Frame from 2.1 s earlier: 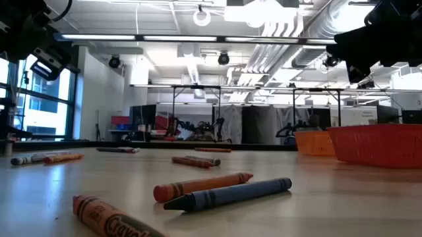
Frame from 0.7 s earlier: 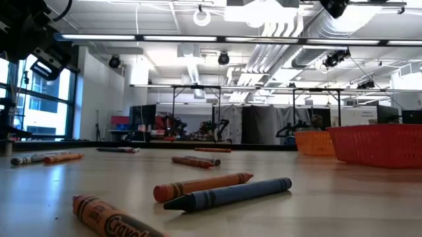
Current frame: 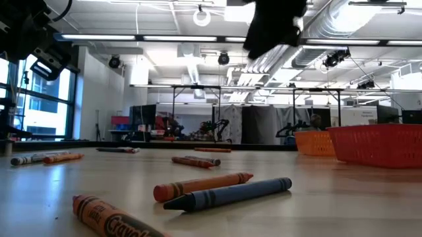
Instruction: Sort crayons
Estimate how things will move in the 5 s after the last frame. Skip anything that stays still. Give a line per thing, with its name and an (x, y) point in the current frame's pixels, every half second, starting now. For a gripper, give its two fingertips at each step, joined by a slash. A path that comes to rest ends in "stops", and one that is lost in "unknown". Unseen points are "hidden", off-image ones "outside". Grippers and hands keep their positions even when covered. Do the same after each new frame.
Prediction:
grey-wrapped dark crayon: (202, 160) (202, 160) (202, 160) (202, 160) (203, 160) (207, 151) (243, 137) (302, 124) (337, 116) hidden hidden
robot's right gripper: (243, 56)/(247, 63) (208, 124)/(216, 128) (204, 145)/(213, 147) (199, 153)/(208, 155) (200, 167)/(207, 167) (207, 164)/(208, 164) (234, 116)/(234, 116) (306, 92)/(307, 92) (337, 129)/(337, 129) (332, 139)/(335, 138) (281, 90)/(289, 93)

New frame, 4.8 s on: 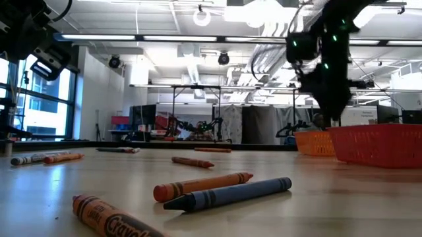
red crayon: (193, 162) (193, 162) (193, 162) (193, 162) (193, 162) (193, 162) (195, 162) (206, 147) (232, 108) (268, 61) (311, 50)
robot's right gripper: (324, 121)/(332, 119) (227, 64)/(233, 72) (188, 126)/(197, 128) (179, 138)/(190, 138) (185, 152)/(197, 152) (189, 164)/(201, 163) (194, 167)/(197, 167) (199, 167)/(199, 167) (224, 116)/(224, 116) (276, 60)/(276, 60) (312, 44)/(312, 44)

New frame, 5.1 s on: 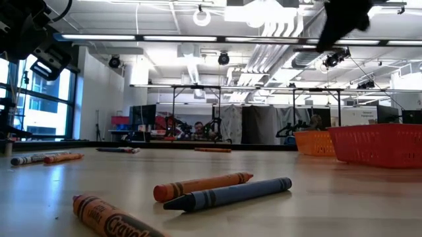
red crayon: (319, 50) (369, 103) (383, 111) hidden hidden hidden hidden hidden hidden hidden hidden
robot's right gripper: (320, 53)/(320, 53) (364, 108)/(365, 108) (379, 115)/(379, 115) (384, 116)/(386, 118) (361, 83)/(363, 89) (298, 4)/(296, 14) (266, 53)/(261, 57) (300, 122)/(288, 124) (284, 119)/(270, 120) (274, 181)/(259, 175) (268, 202)/(253, 195)

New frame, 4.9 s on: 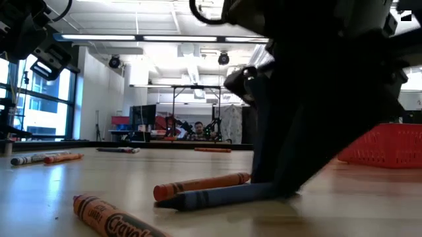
red-orange crayon: (202, 186) (202, 186) (193, 182) (185, 179) (177, 176) (172, 175) (169, 174) (164, 172) (160, 171) (155, 169) (150, 167)
robot's right gripper: (268, 195)/(253, 189) (255, 199)/(245, 195) (276, 202)/(275, 202) (317, 123)/(317, 123) outside outside outside outside outside outside outside

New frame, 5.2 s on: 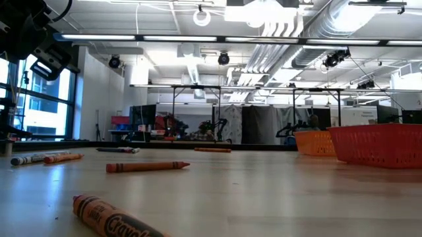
red-orange crayon: (148, 167) (142, 165) (137, 163) (134, 162) (133, 162) (138, 143) (145, 112) (216, 100) (286, 88) (358, 87) (394, 109)
robot's right gripper: outside (302, 74)/(296, 78) (169, 128)/(168, 128) (144, 168)/(143, 165) (145, 172)/(145, 170) (138, 166)/(138, 166) (155, 111)/(155, 111) (232, 78)/(232, 78) (286, 57)/(286, 57) (362, 91)/(361, 91) (396, 114)/(396, 114)

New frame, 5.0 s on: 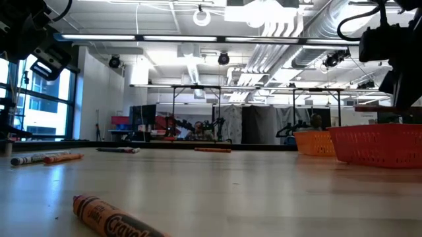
robot's right gripper: (396, 114)/(396, 114) (395, 115)/(394, 115) (385, 115)/(385, 115) (387, 117)/(387, 118) (387, 117)/(387, 118) (388, 100)/(386, 106) (316, 43)/(313, 54) (211, 22)/(211, 40) (52, 20)/(84, 58) (114, 184)/(141, 185) (96, 192)/(135, 196)

